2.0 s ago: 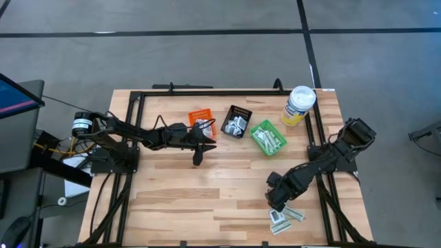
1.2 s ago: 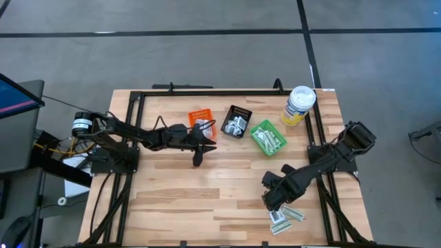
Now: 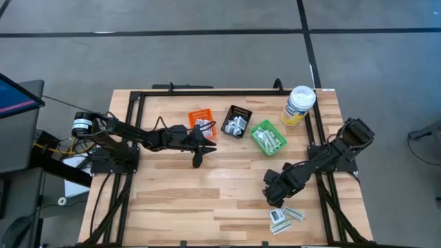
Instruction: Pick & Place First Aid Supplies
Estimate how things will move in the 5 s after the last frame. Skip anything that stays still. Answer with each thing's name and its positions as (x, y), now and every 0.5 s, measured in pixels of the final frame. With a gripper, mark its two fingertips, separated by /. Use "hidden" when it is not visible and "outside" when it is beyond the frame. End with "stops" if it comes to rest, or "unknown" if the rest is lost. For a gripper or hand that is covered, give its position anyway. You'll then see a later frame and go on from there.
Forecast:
robot's left gripper: (216, 146)/(217, 149) (216, 146)/(217, 150) (216, 146)/(217, 150) (216, 146)/(217, 150) (216, 149)/(217, 152) (218, 157)/(219, 161) (229, 158)/(230, 162) (230, 154)/(231, 158) (231, 155)/(232, 159) (230, 152)/(232, 155) (233, 149)/(235, 153)
robot's right gripper: (277, 185)/(277, 185) (273, 184)/(273, 184) (274, 187)/(276, 182) (274, 184)/(275, 183) (267, 179)/(267, 179) (241, 154)/(241, 153) (236, 150)/(236, 150) (235, 150)/(235, 150) (234, 152)/(234, 152) (236, 150)/(236, 150) (236, 149)/(236, 149)

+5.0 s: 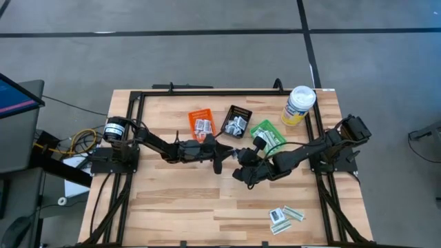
small white wipe packet: (234, 154) (234, 154) (234, 155) (234, 159) (234, 164) (233, 166) (233, 166) (233, 167) (233, 167) (232, 160) (231, 144)
robot's left gripper: (233, 149)/(235, 153) (232, 152)/(233, 155) (233, 155)/(233, 155) (231, 158)/(231, 158) (230, 166)/(230, 167) (232, 166)/(232, 167) (232, 166)/(232, 167) (232, 166)/(232, 166) (232, 166)/(232, 166) (230, 166)/(230, 166) (231, 161)/(231, 161)
robot's right gripper: (236, 149)/(236, 149) (236, 149)/(236, 149) (235, 151)/(235, 151) (234, 157)/(235, 155) (233, 168)/(235, 161) (229, 170)/(231, 163) (232, 167)/(232, 166) (235, 168)/(235, 167) (236, 168)/(236, 168) (237, 169)/(237, 168) (237, 174)/(237, 171)

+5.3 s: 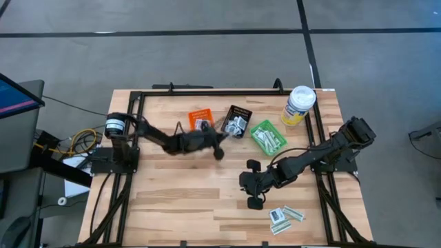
small white wipe packet: (277, 216) (277, 216) (277, 216) (277, 216) (277, 216) hidden (277, 216) (268, 208) (250, 187) (238, 174) (234, 171)
robot's left gripper: (229, 137)/(229, 137) (233, 122)/(234, 124) (230, 122)/(232, 126) (233, 153)/(233, 157) (231, 158)/(232, 162) (231, 159)/(231, 163) (231, 159)/(231, 163) (231, 159)/(231, 163) (231, 169)/(231, 173) stops
robot's right gripper: (241, 189)/(241, 186) (239, 185)/(239, 182) (235, 175)/(236, 173) (242, 179)/(243, 176) (272, 201)/(274, 198) (278, 210)/(280, 205) (278, 209)/(280, 204) (275, 205)/(275, 204) (255, 182)/(255, 182) (239, 167)/(239, 167) (239, 169)/(239, 169)

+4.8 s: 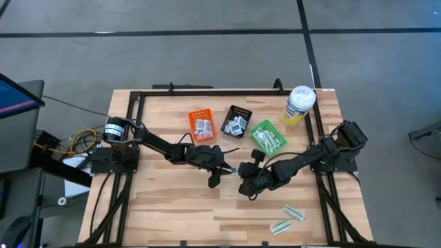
small white wipe packet: (235, 171) (233, 172) (232, 175) (230, 178) (229, 179) (229, 179) (228, 175) stops
robot's right gripper: (239, 168)/(239, 168) (238, 172)/(238, 172) (230, 173)/(230, 173) (233, 176)/(233, 176) (231, 174)/(231, 174) (231, 175)/(231, 175) (231, 171)/(231, 171) (232, 169)/(232, 169) (228, 171)/(228, 171) (231, 173)/(231, 173) (231, 173)/(231, 173)

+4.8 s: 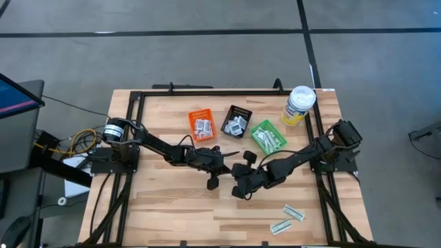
small white wipe packet: (228, 173) (228, 173) (229, 173) (231, 148) (233, 123) (238, 125) stops
robot's left gripper: (231, 171)/(231, 172) (231, 170)/(231, 173) (231, 172)/(231, 172) (238, 139)/(238, 139) (234, 122)/(234, 122) (239, 121)/(240, 123) (239, 126)/(240, 130) (220, 156)/(220, 161) (216, 158)/(215, 163) stops
robot's right gripper: (231, 173)/(231, 173) (231, 173)/(231, 173) (235, 174)/(236, 170) (239, 181)/(240, 176) (238, 180)/(239, 175) (237, 178)/(239, 173) (238, 183)/(240, 178) (258, 204)/(259, 199) (288, 210)/(290, 205) (287, 208)/(290, 204) (286, 206)/(286, 205)

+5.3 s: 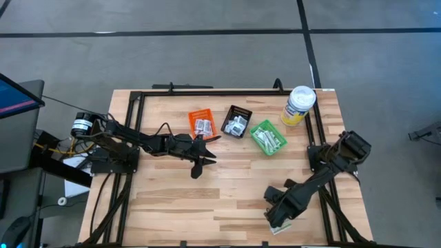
wrapped adhesive bandage: (280, 227) (280, 227) (280, 227) (280, 227) (280, 227) (280, 227) (280, 227) (280, 226) (280, 224) (280, 224) (274, 184)
robot's right gripper: (281, 203)/(282, 203) (261, 170)/(261, 170) (266, 130)/(266, 130) (261, 132)/(264, 129) (260, 153)/(263, 149) (271, 199)/(273, 195) (287, 223)/(289, 219) (288, 226)/(290, 222) (286, 220)/(289, 217) (286, 218)/(287, 218) (278, 181)/(278, 181)

